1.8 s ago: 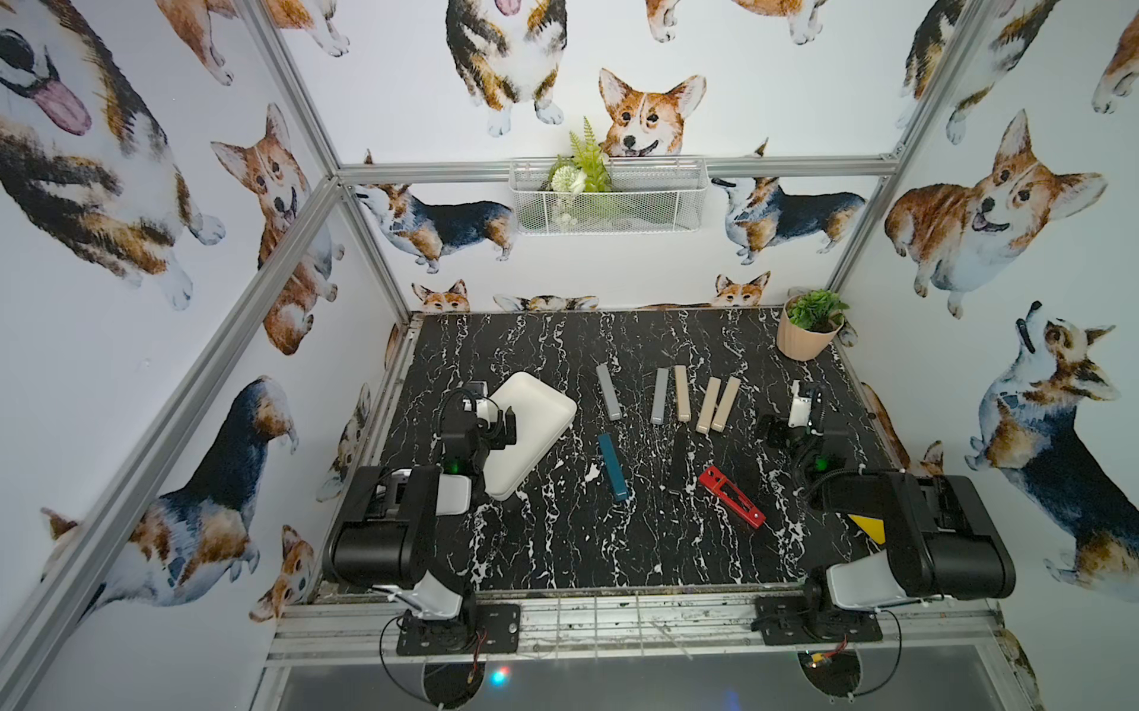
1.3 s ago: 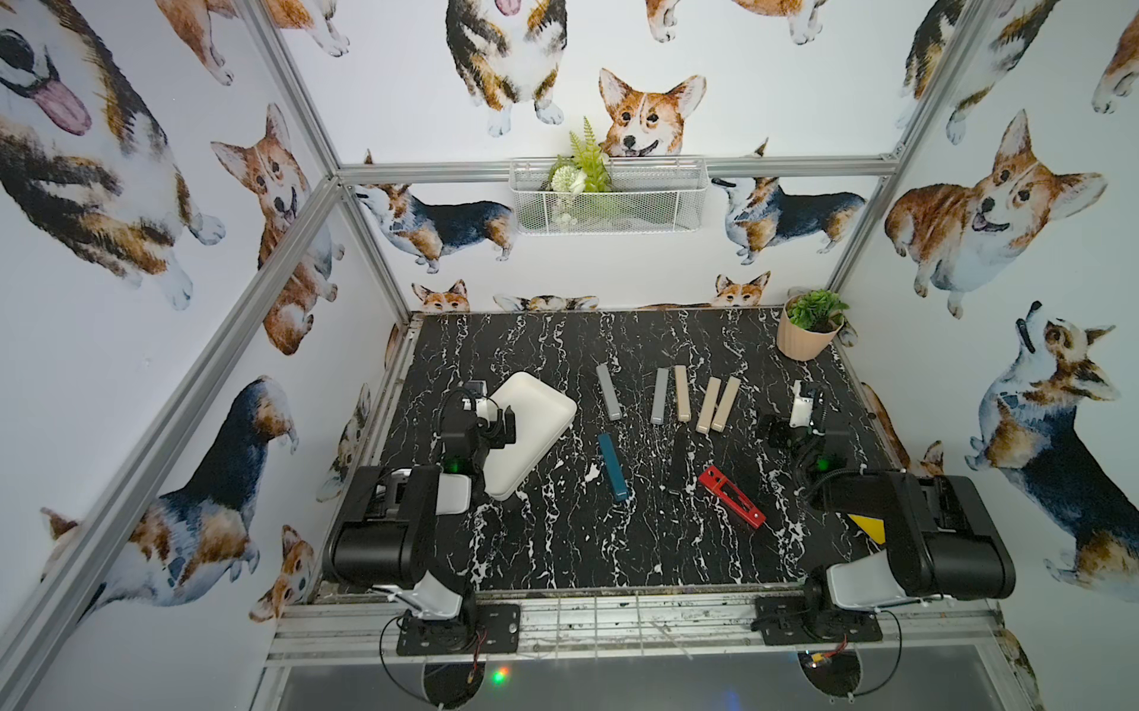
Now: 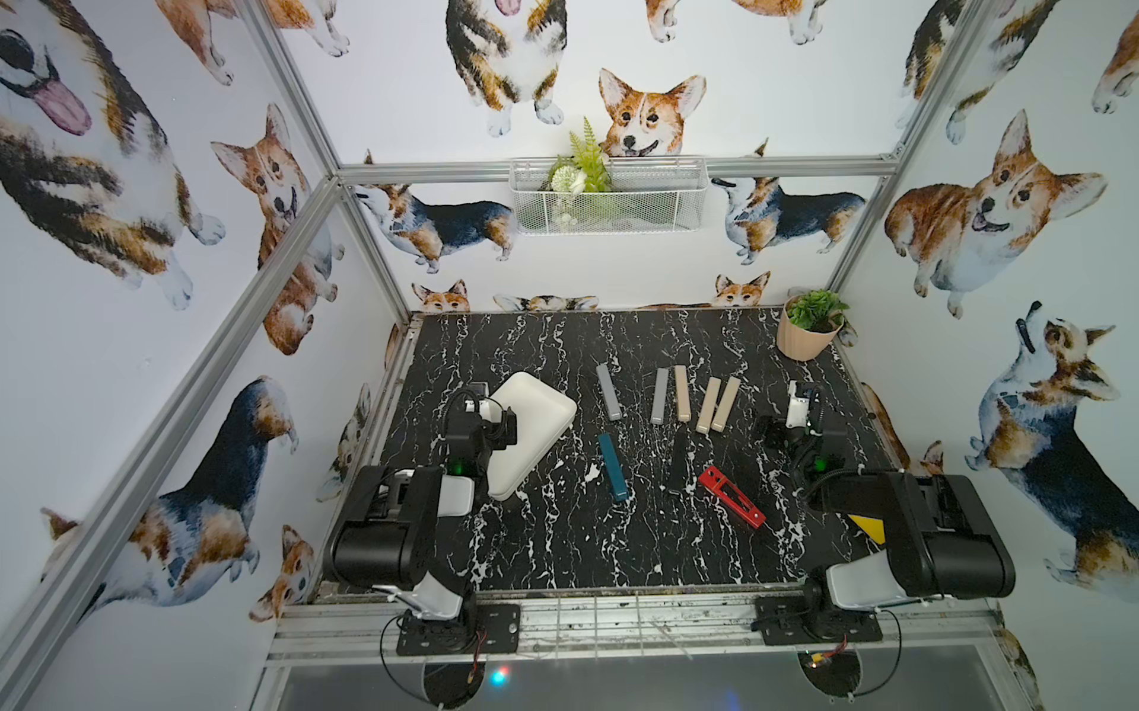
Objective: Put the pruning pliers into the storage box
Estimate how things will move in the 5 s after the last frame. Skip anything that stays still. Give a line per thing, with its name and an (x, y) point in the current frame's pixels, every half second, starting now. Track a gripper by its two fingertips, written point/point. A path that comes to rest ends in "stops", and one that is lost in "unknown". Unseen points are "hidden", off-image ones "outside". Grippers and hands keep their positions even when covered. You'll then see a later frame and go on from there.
teal pruning pliers: (612, 466) (612, 466) (612, 466) (612, 466) (612, 466) (612, 466) (612, 466) (612, 466) (598, 436) (573, 420) (547, 415)
left gripper: (495, 416)/(514, 414) (494, 416)/(514, 415) (485, 414)/(501, 423) (474, 419)/(490, 438) (459, 451)/(482, 475) (459, 452)/(481, 474) (459, 453)/(480, 473) (459, 453)/(479, 473) (471, 444)/(484, 459) (478, 438)/(491, 452) (484, 432)/(496, 447)
right gripper: (760, 427)/(778, 419) (758, 427)/(776, 419) (707, 429)/(721, 415) (659, 437)/(670, 420) (625, 471)/(641, 459) (619, 470)/(634, 461) (613, 470)/(628, 463) (607, 469)/(621, 466) (595, 445)/(610, 440) (572, 431)/(587, 425) (548, 426)/(561, 418)

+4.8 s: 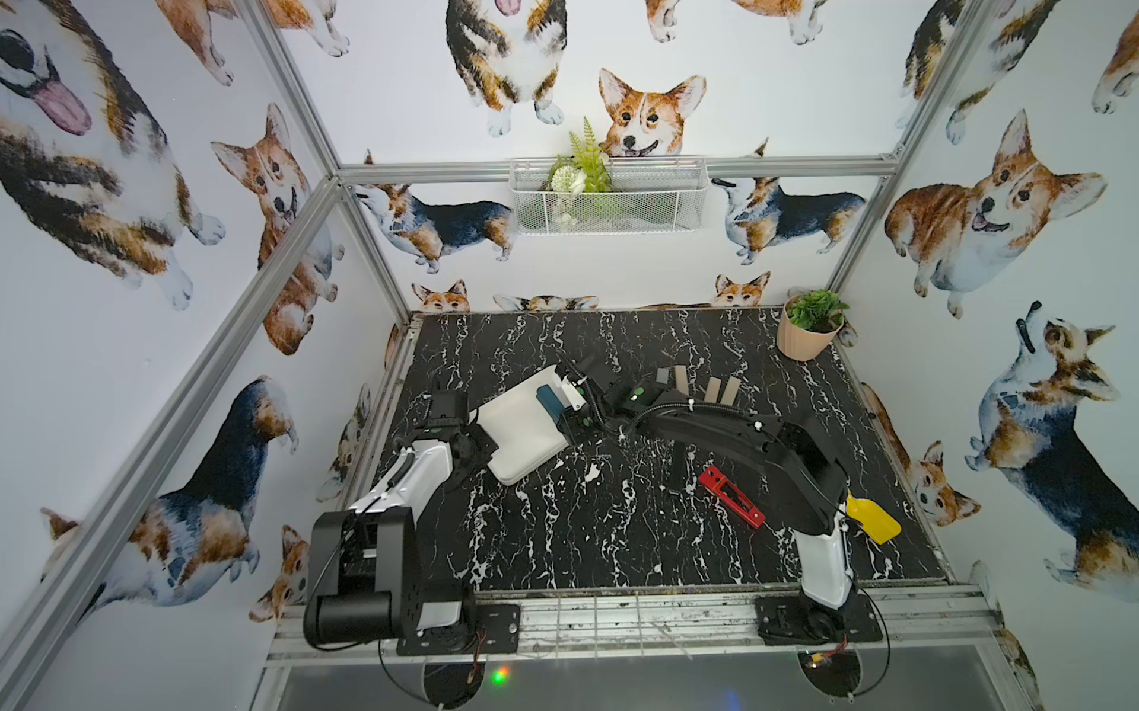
teal pruning pliers: (557, 414) (532, 416) (509, 432) (505, 438) (502, 440) (500, 445) stops
left gripper: (482, 434)/(495, 448) (486, 430)/(498, 444) (470, 441)/(486, 459) (455, 450)/(469, 469) (458, 449)/(473, 469) (463, 446)/(477, 466) stops
right gripper: (557, 425)/(571, 418) (534, 427)/(546, 418) (507, 441)/(520, 432) (503, 445)/(515, 436) (500, 447)/(512, 438) (498, 450)/(511, 441) (498, 450)/(511, 441) (497, 449)/(512, 438) stops

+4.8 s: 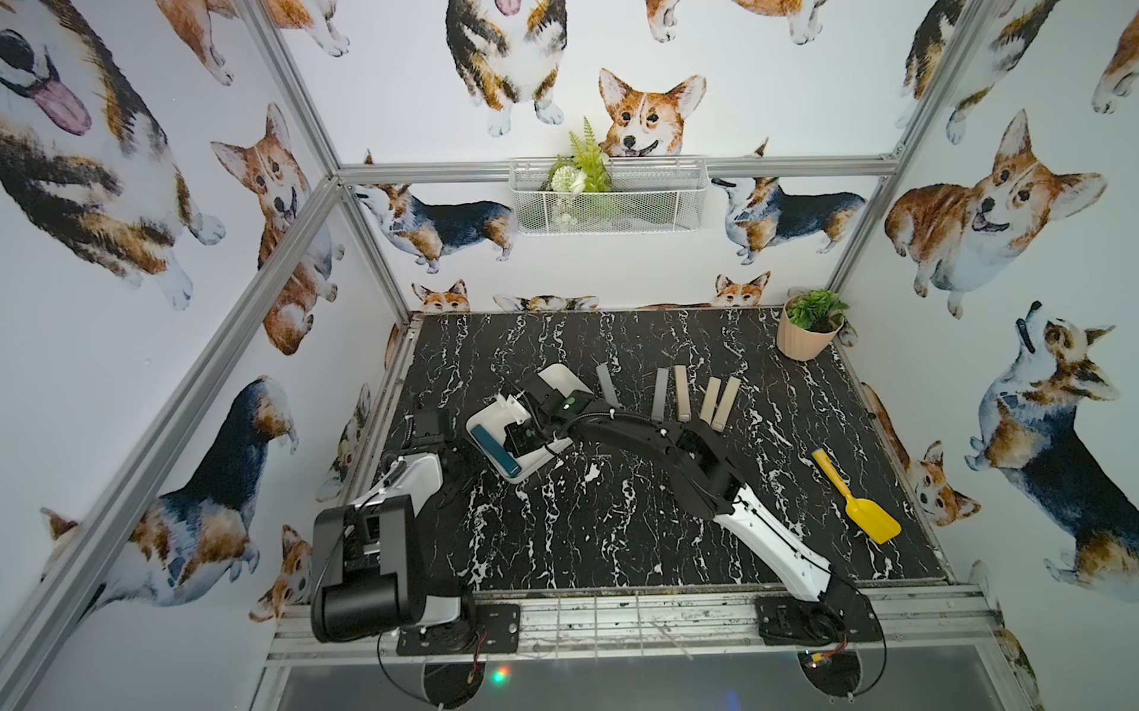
black pruning pliers: (676, 460) (676, 460) (676, 460) (676, 460) (673, 460) (671, 460) (671, 460) (668, 460) (648, 453) (602, 433) (560, 417)
right gripper: (504, 446)/(511, 430) (504, 448)/(513, 430) (576, 452)/(588, 440) (645, 462)/(663, 457) (662, 471)/(681, 467) (664, 470)/(679, 466) (664, 469)/(678, 466) (662, 469)/(676, 466) (643, 462)/(657, 458) (599, 444)/(613, 438) (559, 427)/(574, 420)

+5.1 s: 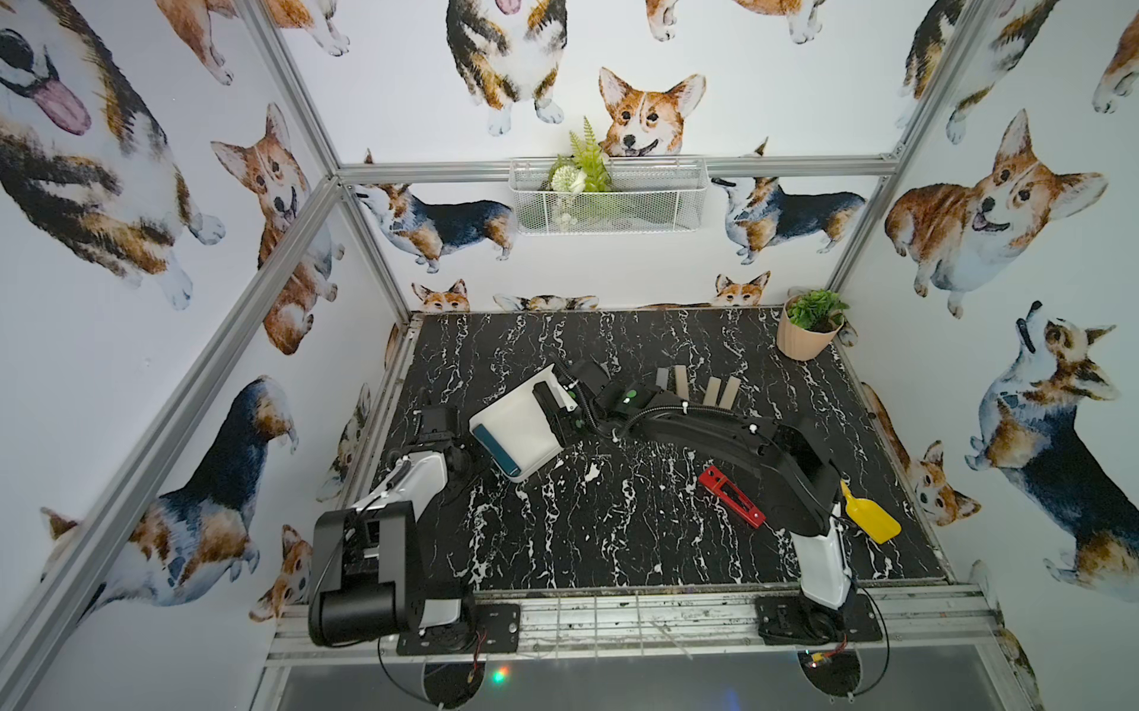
black pruning pliers: (553, 414) (529, 418) (511, 427) (512, 437) stops
right gripper: (553, 425)/(568, 418) (530, 428)/(543, 419) (513, 435)/(525, 427) (513, 444)/(525, 435) (513, 444)/(525, 435) (511, 444)/(525, 434) (508, 442)/(521, 430) (522, 431)/(527, 416) (527, 430)/(524, 413) (522, 434)/(519, 420) (517, 439)/(513, 425)

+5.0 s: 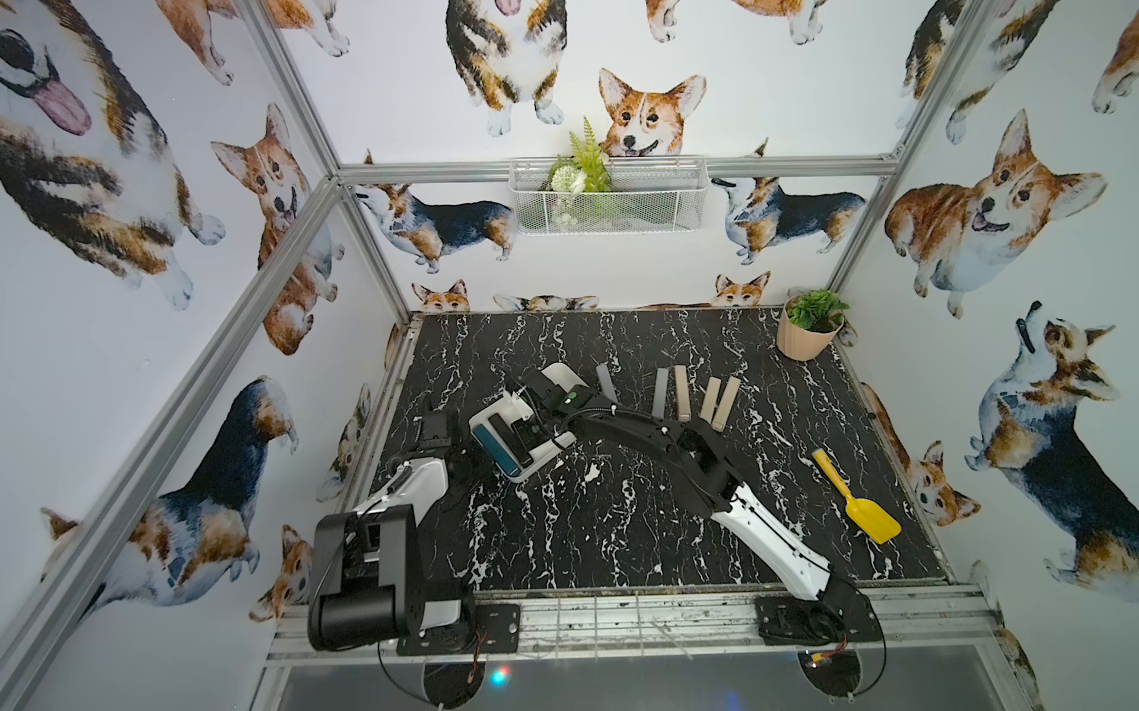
right gripper: (516, 439)/(513, 425) (513, 440)/(511, 426) (511, 440)/(510, 426) (521, 433)/(521, 416) (537, 423)/(538, 406) (562, 414)/(566, 398) (592, 409)/(600, 395) (605, 405)/(619, 398) stops

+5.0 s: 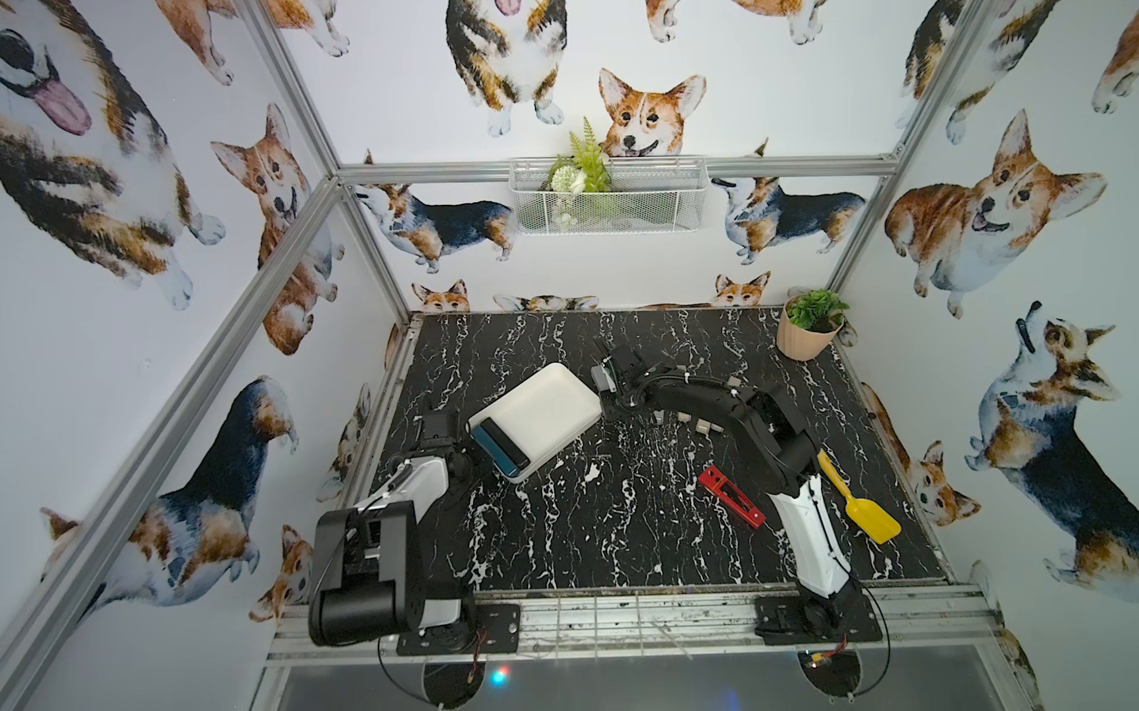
gray pruning pliers: (607, 393) (618, 395) (613, 395) (597, 394) (578, 394) (559, 395) (543, 401) (529, 414) (513, 432) stops
right gripper: (602, 402)/(616, 396) (612, 403)/(626, 398) (608, 405)/(622, 400) (593, 404)/(607, 399) (575, 404)/(589, 398) (557, 406)/(571, 399) (541, 411)/(554, 404) (527, 421)/(539, 414) (520, 437)/(529, 427) stops

